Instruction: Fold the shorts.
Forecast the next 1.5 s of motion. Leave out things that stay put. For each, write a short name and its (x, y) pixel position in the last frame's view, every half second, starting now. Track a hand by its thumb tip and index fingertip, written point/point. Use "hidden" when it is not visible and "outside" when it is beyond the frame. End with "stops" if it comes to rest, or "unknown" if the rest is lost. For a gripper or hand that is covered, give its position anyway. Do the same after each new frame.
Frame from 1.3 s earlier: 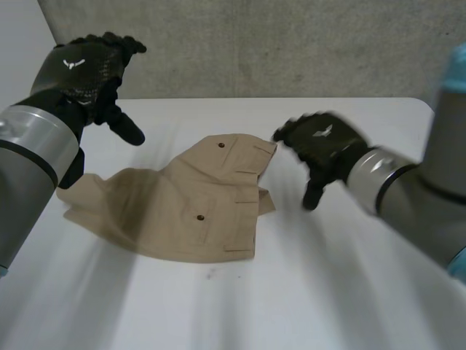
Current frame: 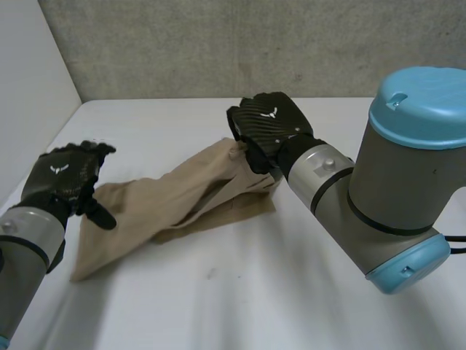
tan shorts: (175, 203) (182, 205) (193, 202) (159, 156)
left black-gloved robot hand: (112, 225)/(114, 149) (102, 268)/(111, 193) (112, 263)/(118, 222) outside
right black-gloved robot hand: (251, 160)/(239, 141) (259, 153)/(248, 136) (262, 144)/(252, 130) (301, 98)/(288, 75)

